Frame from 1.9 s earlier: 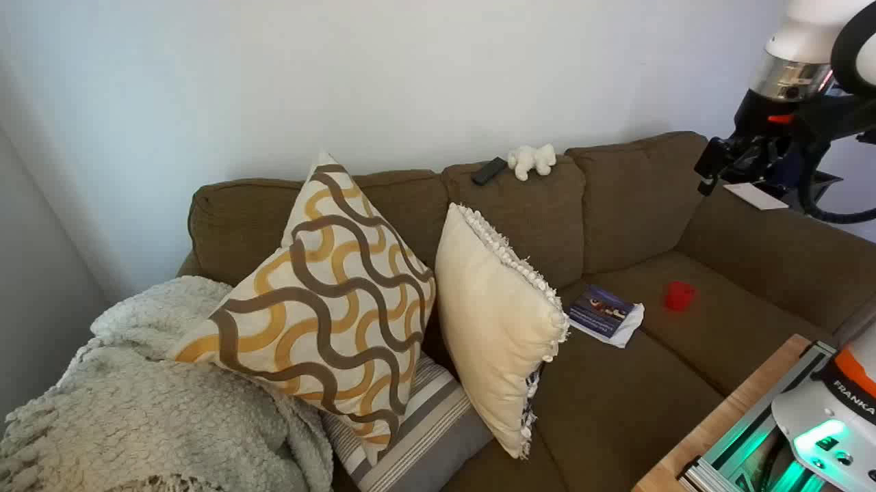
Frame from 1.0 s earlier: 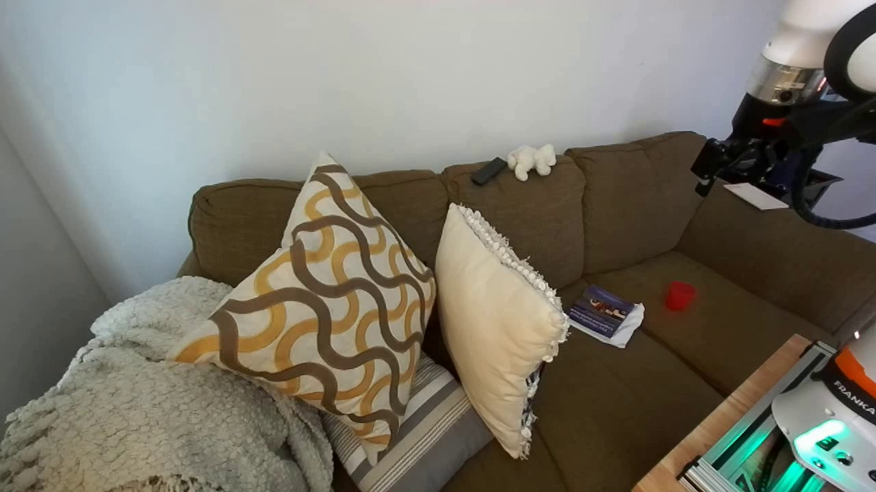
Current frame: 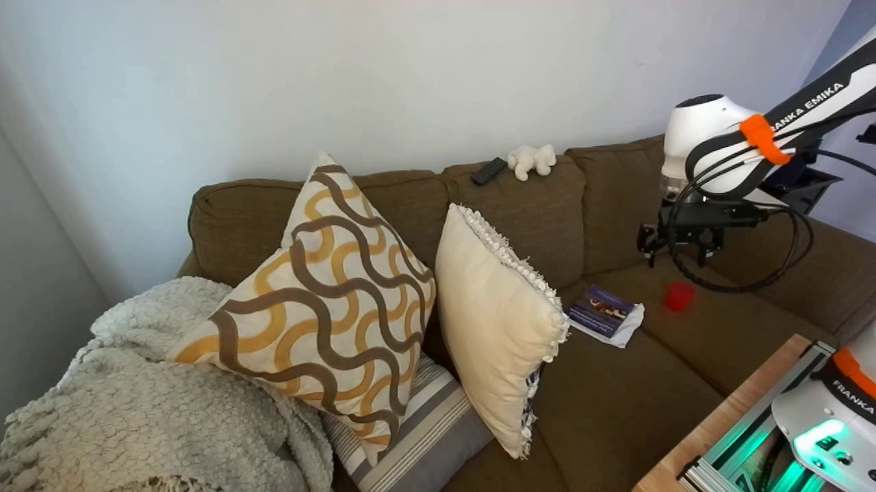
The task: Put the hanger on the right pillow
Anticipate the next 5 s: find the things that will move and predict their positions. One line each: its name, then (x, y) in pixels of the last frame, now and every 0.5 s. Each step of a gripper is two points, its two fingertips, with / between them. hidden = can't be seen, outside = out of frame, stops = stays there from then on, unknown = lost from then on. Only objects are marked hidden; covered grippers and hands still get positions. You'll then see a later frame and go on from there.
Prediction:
black plastic hanger: hidden hidden hidden hidden hidden hidden hidden hidden hidden (582, 328) (608, 320)
gripper: (697, 264)/(652, 265) (692, 273)/(647, 273) (655, 307)/(616, 296) (608, 324)/(575, 318) (592, 332)/(560, 325) (577, 351)/(548, 340) (564, 353)/(541, 341) (551, 356)/(539, 350) (546, 349)/(544, 348) (567, 344)/(565, 343) (619, 336)/(616, 334)

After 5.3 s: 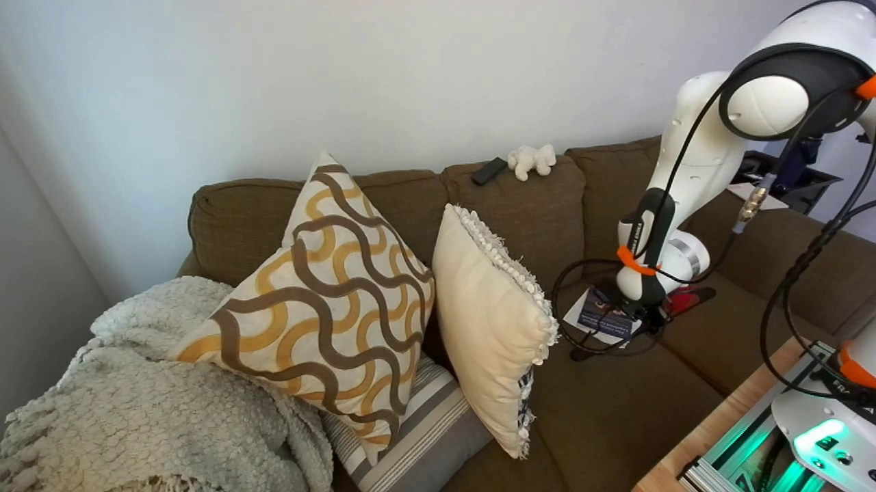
black plastic hanger: (635, 312) (645, 303) (663, 246) (640, 193) (592, 156) (562, 157) (550, 161) (540, 166) (521, 177) (495, 197) (480, 210)
gripper: (653, 332)/(651, 330) (660, 327)/(658, 325) (681, 272)/(680, 269) (645, 217)/(644, 214) (602, 182)/(600, 179) (577, 179)/(575, 177) (526, 163)/(524, 161) (542, 176)/(540, 173) (539, 186)/(537, 184) (510, 215)/(508, 213) (513, 225)/(511, 222)

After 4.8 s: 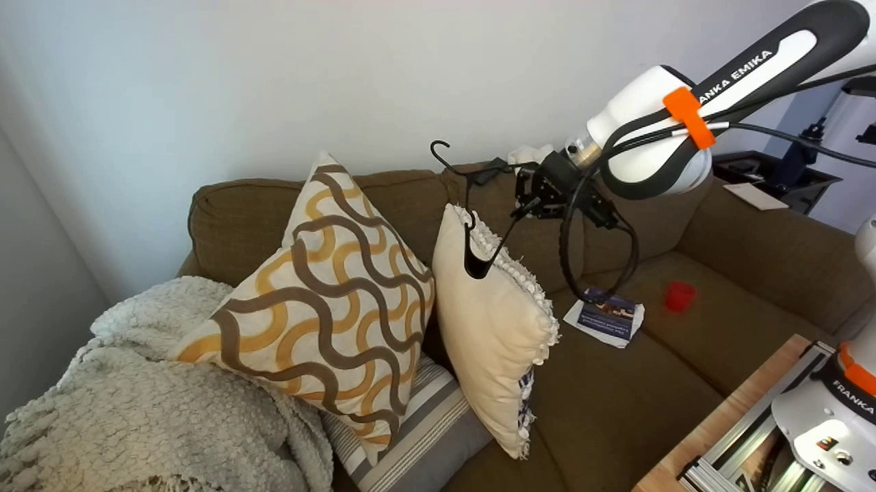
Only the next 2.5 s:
black plastic hanger: (487, 206) (470, 217) (454, 233) (447, 240) (445, 247) (448, 251)
gripper: (515, 220)/(512, 218) (498, 227)/(496, 224) (480, 252)/(477, 250) (461, 252)/(449, 244) (469, 194)/(440, 167) (468, 147)/(442, 108)

